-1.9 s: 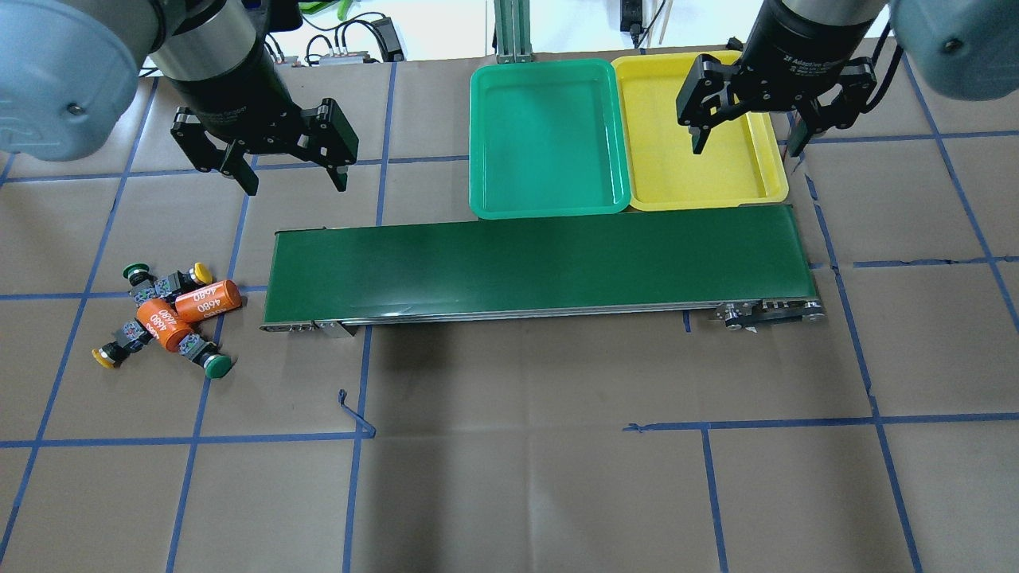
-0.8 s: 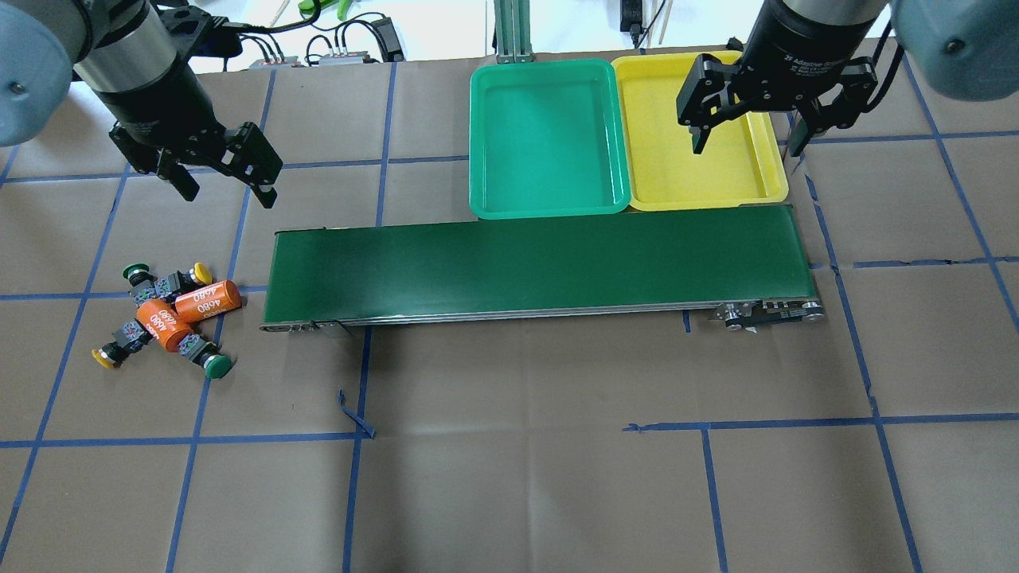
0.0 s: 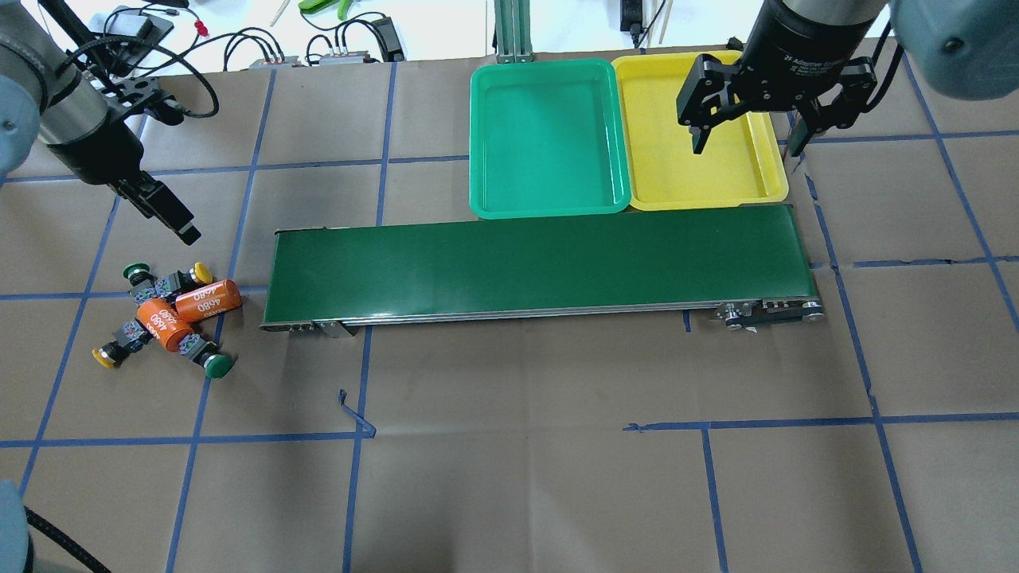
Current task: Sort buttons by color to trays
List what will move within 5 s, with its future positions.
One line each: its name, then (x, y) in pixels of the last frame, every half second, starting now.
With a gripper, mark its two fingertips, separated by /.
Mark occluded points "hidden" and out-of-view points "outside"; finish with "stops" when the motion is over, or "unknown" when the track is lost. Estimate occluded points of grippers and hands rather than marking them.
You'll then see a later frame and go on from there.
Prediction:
orange cylinder marked 4680: (207, 301) (207, 301) (207, 301) (206, 304) (205, 307) (198, 298) (221, 256) (267, 261) (309, 268) (338, 272) (366, 275)
robot's left gripper: (162, 222)/(197, 247) (193, 255)/(214, 284) (215, 271)/(230, 304) (224, 285)/(232, 307) (226, 290)/(234, 308) (220, 281)/(227, 300) (242, 240)/(247, 262) (313, 237)/(312, 262) (326, 260)/(323, 284) (289, 241)/(286, 284) (239, 261)/(228, 303)
robot's right gripper: (700, 147)/(787, 150) (700, 147)/(788, 150) (700, 148)/(787, 151) (700, 148)/(787, 151) (700, 149)/(787, 151) (699, 149)/(787, 151) (700, 149)/(787, 151) (699, 149)/(787, 151) (700, 151)/(787, 152) (699, 183)/(777, 163) (705, 227)/(748, 177)

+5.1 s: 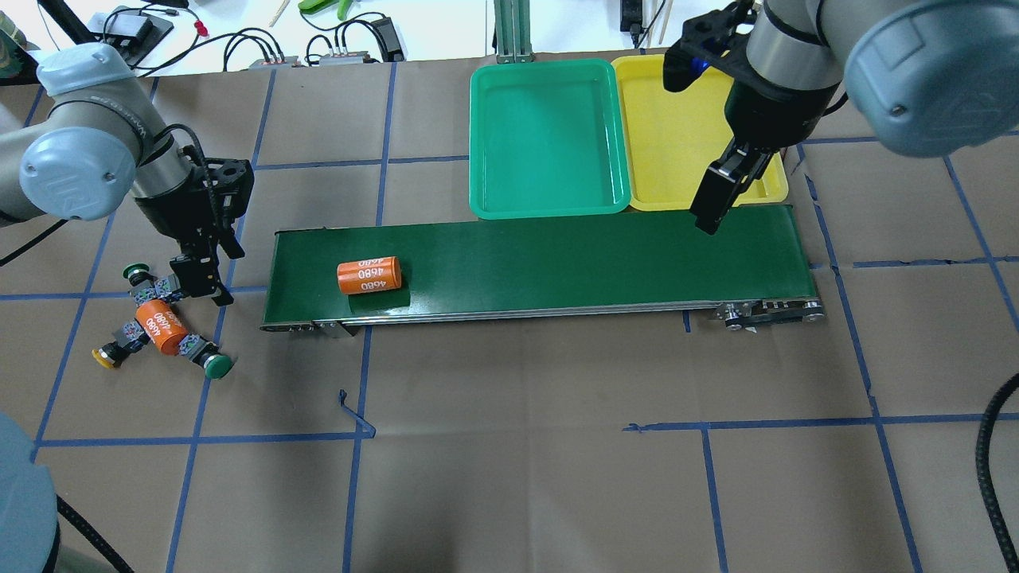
orange cylinder marked 4680: (369, 275) (407, 265) (437, 263) (466, 262) (497, 260) (543, 258) (561, 256) (601, 255) (642, 253) (676, 251) (710, 249)
green push button: (205, 355) (205, 355) (205, 355) (205, 355) (205, 355) (195, 346) (184, 323) (257, 288) (327, 260) (363, 260) (398, 261)
robot's left gripper: (235, 266)/(222, 309) (218, 315)/(193, 360) (215, 336)/(183, 379) (218, 336)/(185, 379) (217, 348)/(197, 375) (206, 339)/(192, 360) (192, 287)/(184, 307) (257, 240)/(256, 260) (333, 250)/(332, 271) (276, 236)/(276, 275) (176, 247)/(161, 293)
robot's right gripper: (703, 233)/(741, 181) (676, 276)/(680, 213) (662, 279)/(652, 216) (652, 274)/(642, 210) stops

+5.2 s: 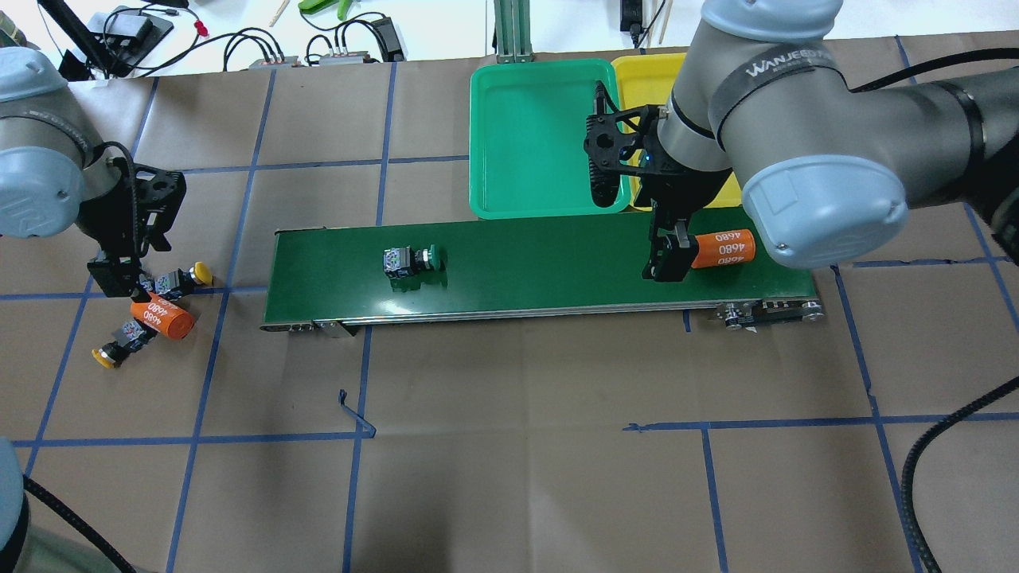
orange cylinder marked 4680: (724, 248) (770, 247) (791, 247) hidden hidden hidden (865, 262) stops
orange cylinder marked 4680: (162, 315) (162, 315) (161, 320) (159, 323) (158, 320) (157, 317) (171, 311) (228, 294) (285, 278) (329, 274) (362, 270)
green push button: (411, 259) (453, 258) (486, 256) (518, 256) (550, 250) (582, 244) (600, 234) (580, 213) (560, 193) (551, 185) (551, 185)
robot's left gripper: (162, 262)/(140, 308) (169, 287)/(137, 331) (181, 300)/(149, 342) (185, 307)/(154, 347) (174, 309)/(144, 351) (171, 313)/(148, 347) (164, 300)/(152, 325) (222, 260)/(214, 285) (305, 261)/(302, 287) (320, 253)/(315, 290) (256, 233)/(247, 281)
robot's right gripper: (647, 274)/(641, 208) (610, 268)/(606, 207) (543, 276)/(543, 218) (528, 281)/(525, 227) (566, 278)/(560, 227) (595, 265)/(592, 242) (621, 231)/(617, 212) (604, 167)/(601, 148) (567, 164)/(565, 144) (578, 170)/(573, 118) (615, 205)/(607, 146)

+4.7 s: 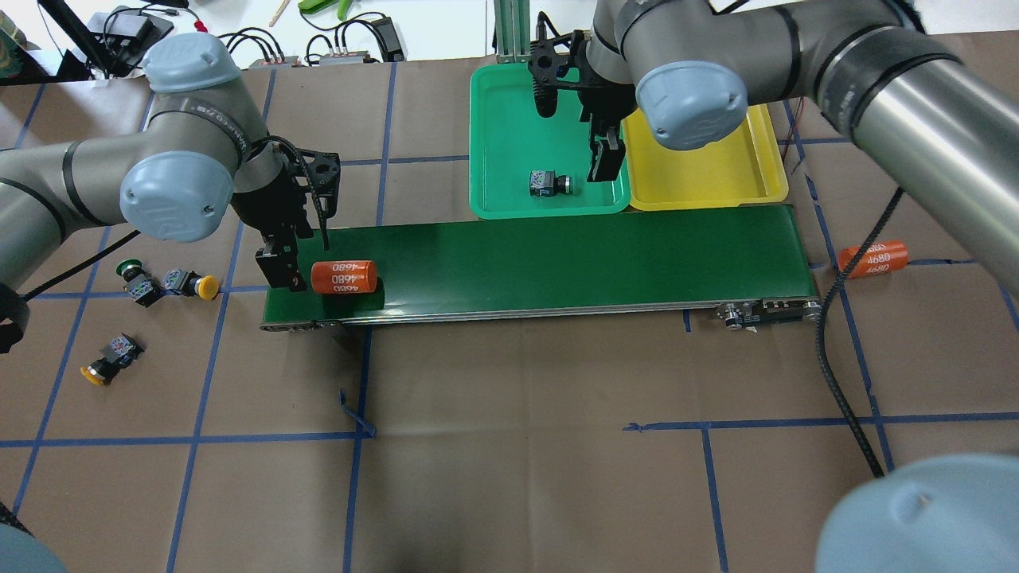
orange cylinder marked 4680: (344, 277) (377, 265) (408, 261) (435, 261) (472, 259) (512, 256) (546, 254) (581, 253) (613, 252) (642, 250) (685, 247)
yellow push button: (191, 285) (191, 285) (191, 285) (191, 285) (189, 284) (198, 279) (240, 261) (297, 251) (339, 253) (364, 281) (405, 282)
robot's left gripper: (304, 240)/(298, 288) (218, 232)/(202, 280) (195, 226)/(165, 272) (193, 240)/(159, 281) (200, 274)/(172, 310) (186, 274)/(171, 295) (201, 256)/(190, 279) (291, 254)/(286, 277) (335, 252)/(330, 275) (278, 232)/(274, 279) (149, 254)/(158, 298)
robot's right gripper: (594, 178)/(589, 123) (625, 233)/(616, 172) (624, 251)/(616, 190) stops

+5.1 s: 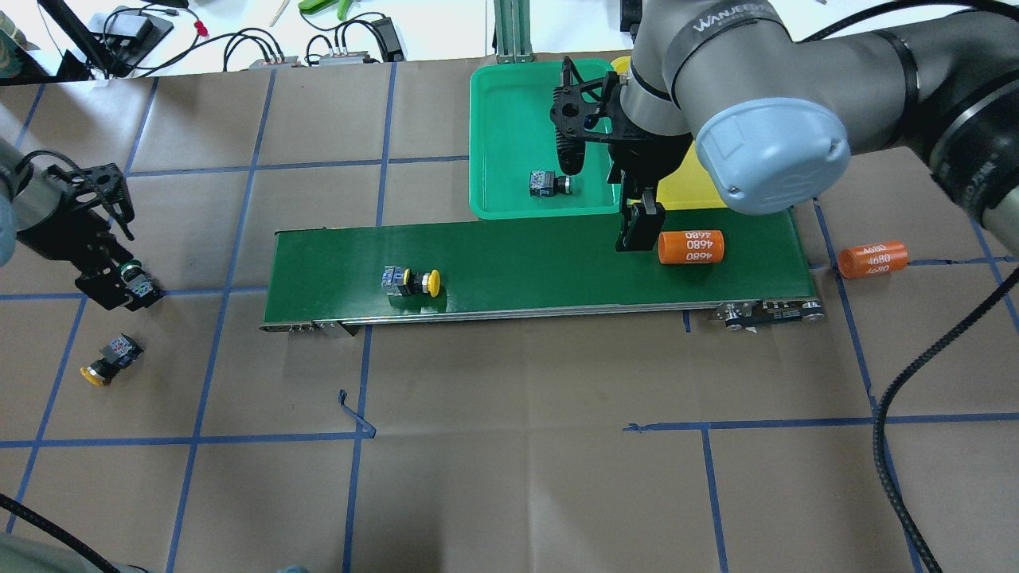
orange cylinder marked 4680: (691, 247) (719, 246) (756, 243) hidden hidden hidden hidden (834, 228) stops
yellow push button: (411, 282) (438, 281) (474, 279) (509, 277) (542, 275) (576, 266) (616, 238) (655, 211) (684, 174) (699, 141) (692, 143)
yellow push button: (110, 360) (110, 360) (112, 363) (139, 342) (179, 306) (223, 278) (278, 272) (332, 265) (371, 263) (401, 264) (434, 262)
robot's left gripper: (136, 262)/(147, 304) (90, 323)/(119, 355) (109, 348)/(136, 371) (119, 349)/(134, 361) (153, 308)/(168, 324) (250, 268)/(257, 289) (317, 274)/(318, 296) (350, 261)/(351, 283) (365, 249)/(366, 276) (311, 224)/(312, 274) (214, 229)/(196, 279)
robot's right gripper: (623, 246)/(616, 184) (615, 257)/(609, 196) (572, 263)/(570, 205) (522, 278)/(525, 223) (529, 293)/(530, 238) (570, 294)/(571, 244) (605, 286)/(604, 257) (650, 243)/(648, 223) (690, 169)/(686, 149) (699, 148)/(694, 131) (704, 158)/(694, 119)

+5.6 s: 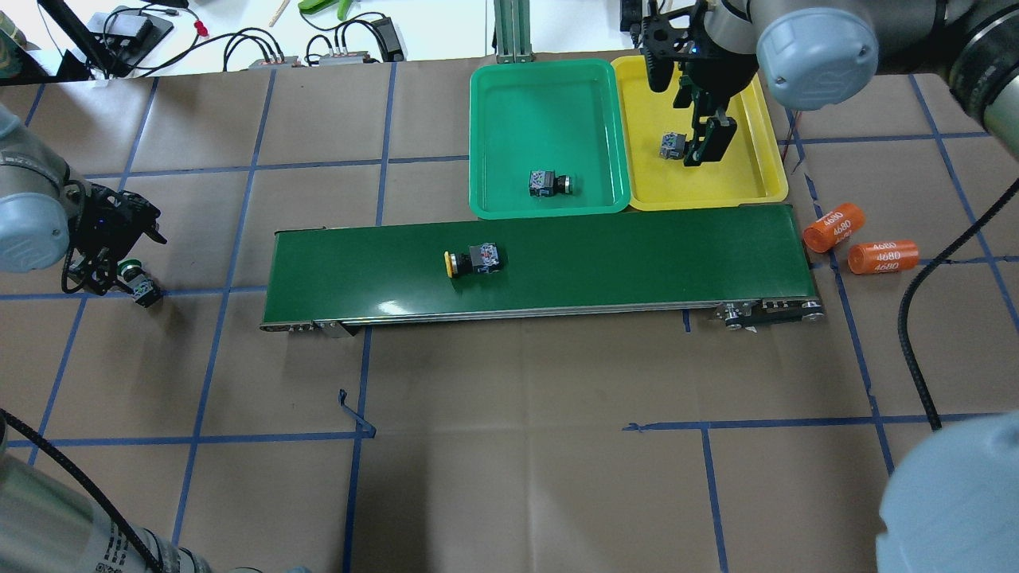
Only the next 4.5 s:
yellow push button: (473, 259) (504, 259) (537, 258) (570, 259) (602, 256) (635, 252) (669, 220) (690, 173) (691, 179) (692, 184)
green push button: (138, 282) (138, 282) (138, 282) (137, 283) (147, 278) (197, 255) (279, 252) (325, 255) (356, 258) (388, 261)
robot's left gripper: (162, 244)/(132, 290) (162, 259)/(130, 302) (160, 270)/(130, 313) (153, 273)/(128, 311) (144, 275)/(133, 297) (203, 248)/(198, 270) (292, 248)/(294, 269) (324, 246)/(327, 270) (316, 231)/(332, 274) (297, 233)/(341, 261)
robot's right gripper: (688, 163)/(679, 110) (610, 218)/(608, 161) (569, 257)/(571, 200) (574, 284)/(568, 228) (609, 281)/(600, 228) (640, 263)/(637, 238) (678, 235)/(674, 211) (697, 162)/(692, 138) (704, 146)/(699, 124) (709, 162)/(700, 122)

